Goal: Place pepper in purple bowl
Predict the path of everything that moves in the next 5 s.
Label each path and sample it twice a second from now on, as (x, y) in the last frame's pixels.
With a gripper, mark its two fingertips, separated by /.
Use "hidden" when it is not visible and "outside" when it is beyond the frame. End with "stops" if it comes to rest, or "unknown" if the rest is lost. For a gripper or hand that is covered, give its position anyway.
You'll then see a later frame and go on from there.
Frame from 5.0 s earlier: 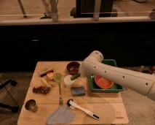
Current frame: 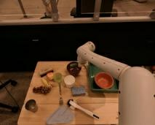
green pepper: (75, 65) (74, 65) (73, 65) (73, 65) (72, 65) (71, 64) (70, 64) (70, 64) (70, 63) (72, 63) (72, 63)
robot's right gripper: (77, 65)/(77, 64) (76, 65)/(76, 64) (75, 66)/(75, 63) (74, 65)/(74, 64) (73, 64)/(73, 63) (72, 64)/(72, 63) (71, 64)/(71, 63) (70, 64)/(70, 63) (72, 64)/(71, 63) (72, 64)/(72, 64) (73, 67)/(71, 62)

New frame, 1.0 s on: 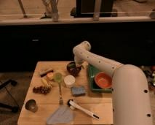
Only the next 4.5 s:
green pepper: (73, 65) (73, 65) (72, 65) (71, 64) (70, 64) (70, 64) (70, 63) (72, 63) (72, 63) (73, 65)
robot's right gripper: (75, 66)/(75, 63) (74, 65)/(74, 64) (73, 64)/(73, 63) (72, 64)/(72, 63) (71, 64)/(71, 63) (70, 64)/(70, 63) (72, 64)/(71, 63) (72, 64)/(72, 64) (73, 67)/(71, 62) (75, 71)/(72, 58)

